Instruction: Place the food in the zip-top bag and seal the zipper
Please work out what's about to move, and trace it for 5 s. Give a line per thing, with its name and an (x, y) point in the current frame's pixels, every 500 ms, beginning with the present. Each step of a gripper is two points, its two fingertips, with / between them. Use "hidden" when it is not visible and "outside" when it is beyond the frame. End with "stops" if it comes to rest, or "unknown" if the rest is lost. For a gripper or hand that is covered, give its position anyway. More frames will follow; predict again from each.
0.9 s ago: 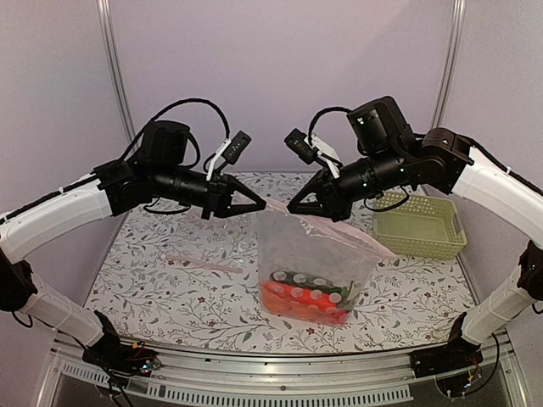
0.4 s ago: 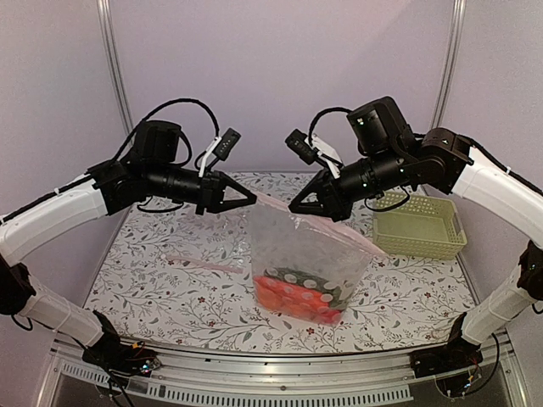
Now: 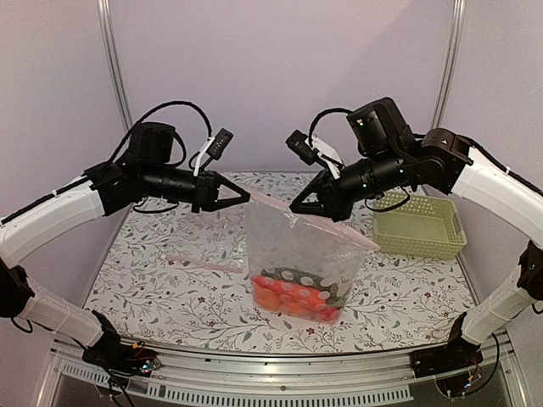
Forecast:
clear zip-top bag with food: (302, 259) (294, 255) (286, 252) (280, 250) (273, 246) (263, 242) (254, 239) (247, 239) stops
robot's left gripper: (247, 196)/(247, 196) (237, 191)/(237, 191) (230, 188)/(230, 188) (224, 186)/(224, 186) (216, 183)/(216, 183) (205, 179)/(205, 179) (197, 177)/(197, 177) (192, 175)/(192, 175) (192, 178)/(192, 178) (178, 171)/(189, 175) (163, 157)/(180, 154)
robot's right gripper: (294, 209)/(295, 208) (295, 209)/(295, 208) (295, 211)/(296, 210) (296, 210)/(296, 209) (296, 210)/(297, 209) (296, 210)/(297, 209) (299, 212)/(299, 211) (300, 212)/(300, 211) (301, 215)/(302, 212) (302, 232)/(316, 209) (312, 193)/(336, 179)

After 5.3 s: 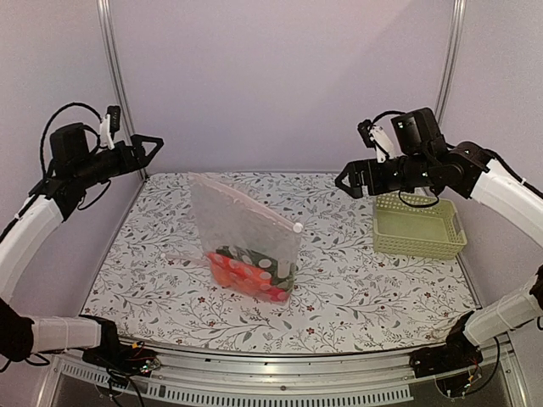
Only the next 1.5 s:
robot's left gripper: (142, 150)/(162, 142) (107, 190)/(131, 179) (107, 207)/(135, 201) (105, 215)/(132, 209)
robot's right gripper: (337, 182)/(367, 178) (402, 199)/(428, 208) (414, 206)/(439, 214) (421, 205)/(447, 213)

